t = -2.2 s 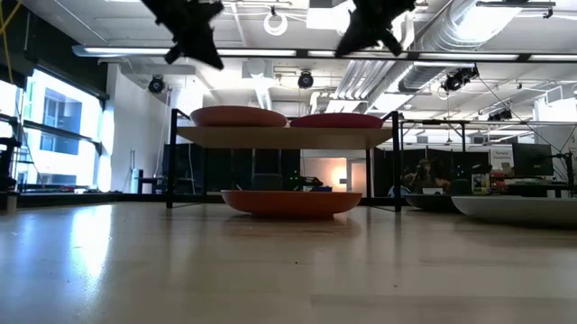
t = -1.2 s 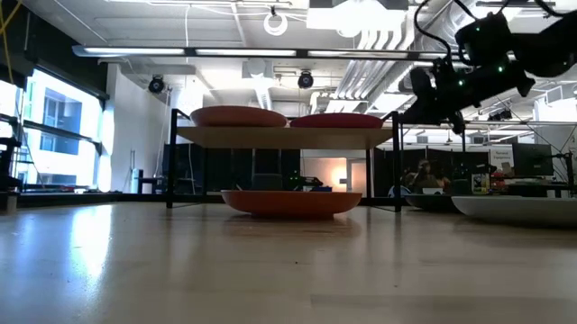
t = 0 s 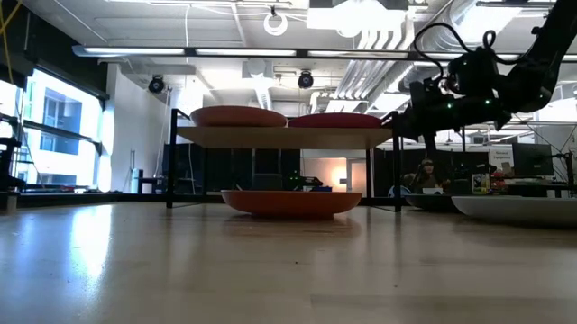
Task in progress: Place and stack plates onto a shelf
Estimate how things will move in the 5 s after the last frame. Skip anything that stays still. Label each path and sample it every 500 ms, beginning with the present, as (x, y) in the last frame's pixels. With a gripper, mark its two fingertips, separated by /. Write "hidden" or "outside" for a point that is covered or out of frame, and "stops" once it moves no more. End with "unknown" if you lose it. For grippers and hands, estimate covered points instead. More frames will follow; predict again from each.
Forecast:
robot's right gripper: (381, 129)/(381, 129) (396, 123)/(396, 123) (390, 55)/(390, 55) outside outside outside outside outside outside stops

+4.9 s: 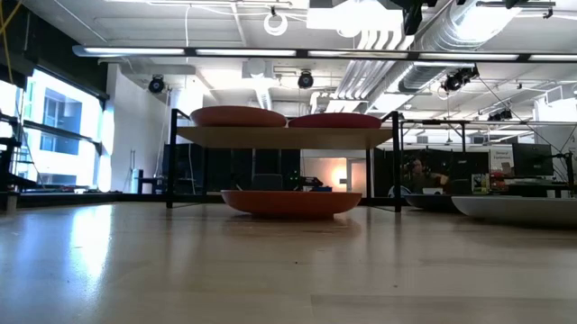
green plate: hidden hidden hidden hidden hidden (28, 218) (95, 219) (108, 222) (108, 222) (108, 222) (117, 223)
robot's left gripper: outside outside outside outside outside outside (97, 204)/(98, 204) (116, 185)/(120, 182) (92, 132)/(60, 124) (54, 173)/outside (56, 213)/outside
robot's right gripper: outside outside (366, 5)/(366, 5) (366, 8)/(366, 8) (366, 8)/(366, 8) (366, 10)/(366, 10) (367, 17)/(367, 17) (367, 17)/(367, 17) (367, 18)/(367, 18) (367, 25)/(367, 25) (368, 28)/(368, 28)

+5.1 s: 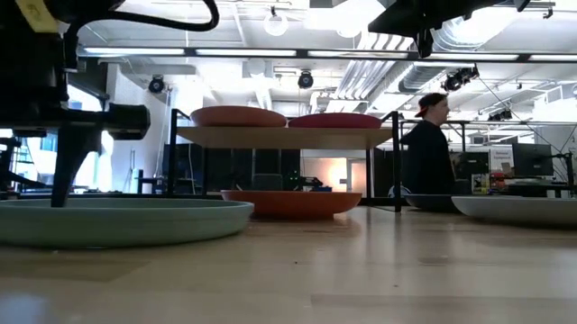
green plate: (119, 223) (126, 208) (134, 194) (151, 164) (205, 78) (237, 39) (238, 71) (239, 99) (241, 107) stops
robot's left gripper: (51, 220)/outside (34, 224)/(30, 224) (42, 212)/(41, 212) (52, 138)/(52, 137) (160, 17)/(160, 17) (213, 17)/(213, 17) (223, 70)/(223, 70) (236, 98)/(236, 98) (233, 103)/(233, 103) stops

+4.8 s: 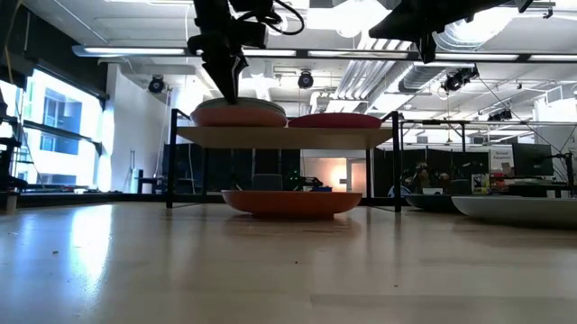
robot's left gripper: (234, 104)/(233, 104) (235, 104)/(232, 104) (235, 99)/(231, 100) (247, 80)/(246, 79) (241, 106)/(241, 106) (243, 107)/(243, 107) (242, 108)/(242, 108) (250, 104)/(250, 104) (251, 93)/(251, 93) (258, 57)/(258, 57) (241, 73)/(241, 73)
robot's right gripper: (370, 35)/(370, 35) (370, 35)/(370, 35) (370, 35)/(370, 35) (370, 37)/(370, 37) (371, 40)/(371, 40) (371, 40)/(371, 40) (371, 40)/(371, 40) (371, 40)/(371, 40) (372, 42)/(372, 42) (373, 45)/(373, 45) (376, 53)/(377, 53)

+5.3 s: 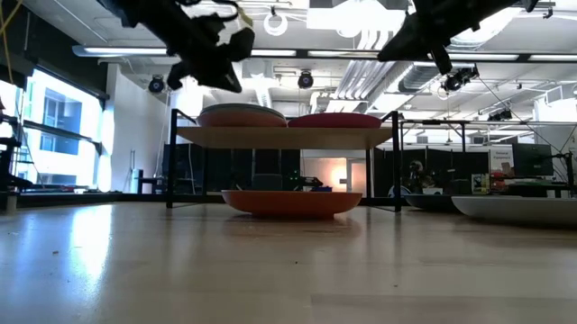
robot's left gripper: (241, 89)/(241, 89) (249, 102)/(249, 102) (239, 13)/(239, 13) outside (217, 6)/(217, 6) (217, 7)/(217, 7) (217, 16)/(217, 16) stops
robot's right gripper: (378, 58)/(378, 58) (371, 74)/(371, 74) (377, 20)/(377, 20) outside outside (392, 18)/(392, 18) (496, 102)/(496, 102) (550, 115)/(550, 115) (557, 133)/(557, 133) (575, 145)/(575, 145) outside

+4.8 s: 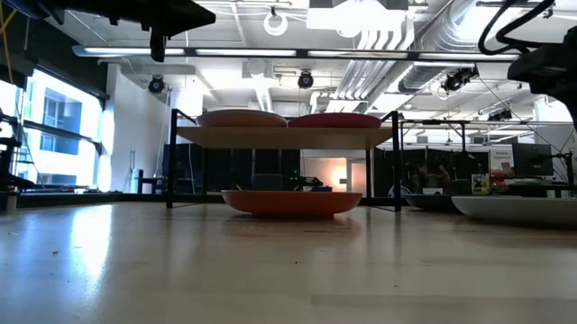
white plate: (527, 210) (527, 210) (527, 210) (527, 209) (522, 201) (494, 210) (475, 216) (467, 217) stops
robot's right gripper: outside (554, 146)/outside (539, 188)/(559, 195) (550, 218)/(560, 219) (526, 195)/(526, 196) (561, 208)/(561, 208) (530, 219)/(529, 219) outside/(550, 211) (524, 118)/(498, 130) (497, 114)/(499, 132) (462, 115)/(467, 133)

